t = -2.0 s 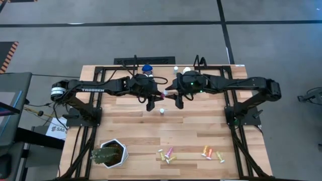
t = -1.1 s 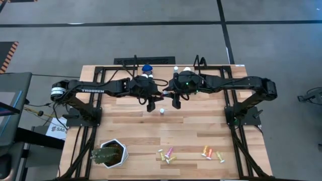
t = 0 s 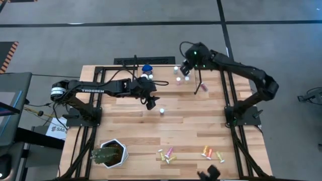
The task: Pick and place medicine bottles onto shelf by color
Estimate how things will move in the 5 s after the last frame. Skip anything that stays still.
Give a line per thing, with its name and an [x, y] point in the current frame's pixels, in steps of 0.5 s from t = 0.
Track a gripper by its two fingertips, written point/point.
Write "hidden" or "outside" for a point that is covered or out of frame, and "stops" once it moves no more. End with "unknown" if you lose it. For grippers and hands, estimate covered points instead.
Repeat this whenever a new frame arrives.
robot's right gripper: [183, 63]/[186, 60] [181, 60]/[184, 58] [180, 64]/[182, 61] [180, 67]/[181, 64] [178, 68]/[179, 64] [178, 70]/[179, 67] [178, 71]/[179, 67] [178, 72]/[179, 67] [178, 73]/[180, 68] [181, 70]/[182, 63] [189, 74]/[191, 68]

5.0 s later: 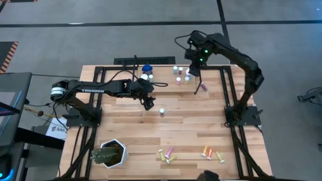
brown bottle with white cap: [162, 112] [162, 112] [162, 112] [162, 112] [162, 112] [162, 112] [162, 112] [162, 112] [162, 112] [162, 111] [164, 93]
robot's left gripper: [152, 92]/[155, 99] [153, 94]/[155, 100] [146, 103]/[148, 110] [133, 112]/[136, 119] stops
robot's right gripper: [189, 74]/[191, 68] [192, 97]/[193, 91] [173, 112]/[173, 105] [162, 111]/[162, 106] [161, 113]/[160, 107] [161, 115]/[160, 108] [160, 116]/[160, 109] [160, 115]/[160, 109] [161, 114]/[161, 110] [161, 113]/[161, 110] [163, 93]/[163, 90]

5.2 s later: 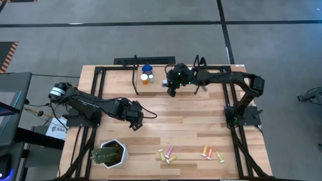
brown bottle with white cap: [165, 83] [165, 75] [159, 70] stops
robot's left gripper: [134, 111]/[138, 117] [135, 106]/[139, 112] [134, 105]/[138, 112] [133, 105]/[137, 111] [133, 105]/[138, 111] [133, 105]/[138, 111] [133, 105]/[138, 111] [135, 105]/[139, 111] [139, 102]/[143, 108] [142, 104]/[144, 110] [139, 114]/[140, 122]
robot's right gripper: [163, 86]/[164, 83] [163, 75]/[165, 73] [157, 71]/[159, 69] [157, 72]/[159, 70] [159, 74]/[161, 71] [159, 73]/[161, 70] [159, 73]/[162, 68] [169, 70]/[172, 66] [188, 95]/[190, 90] [192, 118]/[193, 113] [180, 138]/[180, 133]

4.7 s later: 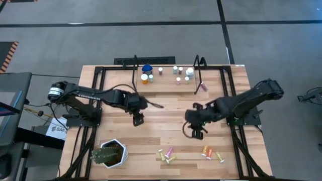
yellow bottle with white cap: [171, 160] [171, 160] [171, 160] [171, 160] [171, 160] [171, 160] [171, 152] [172, 140] [172, 131] [170, 125] [167, 119]
robot's left gripper: [141, 110]/[143, 117] [138, 118]/[139, 125] [134, 128]/[137, 136] [133, 132]/[135, 140] [133, 132]/[135, 140] [133, 132]/[135, 140] [133, 133]/[136, 140] [141, 134]/[143, 143] [158, 116]/[161, 125] [162, 114]/[163, 125] [164, 114]/[165, 126]
robot's right gripper: [188, 128]/[188, 123] [176, 147]/[175, 142] [173, 168]/[170, 161] [173, 163]/[171, 155] [175, 161]/[173, 154] [175, 160]/[174, 154] [174, 160]/[173, 155] [175, 156]/[174, 152] [176, 117]/[176, 112] [173, 117]/[173, 112] [170, 120]/[170, 115]

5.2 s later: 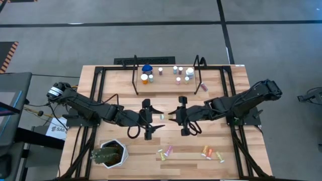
yellow bottle with white cap: [167, 117] [167, 119] [165, 111] [159, 93] [159, 90] hidden hidden hidden hidden hidden hidden
robot's left gripper: [164, 114]/[165, 125] [165, 117]/[165, 122] [165, 115]/[165, 120] [162, 89]/[163, 92] [162, 88]/[163, 91] [162, 89]/[163, 92] [157, 80]/[158, 83] [152, 82]/[153, 85] stops
robot's right gripper: [169, 120]/[169, 115] [169, 120]/[169, 116] [178, 120]/[178, 111] [197, 104]/[198, 94] [193, 94]/[195, 84] [197, 100]/[199, 91] [196, 97]/[198, 88] [193, 93]/[196, 85] stops

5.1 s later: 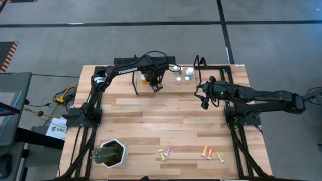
robot's left gripper: [151, 82]/[153, 85] [153, 83]/[154, 85] [152, 82]/[154, 85] [151, 84]/[153, 87] [151, 81]/[154, 86] [153, 87]/[156, 92] [156, 110]/[158, 116] [153, 133]/[152, 139] [160, 144]/[156, 151] [164, 148]/[158, 153] [164, 148]/[158, 153]

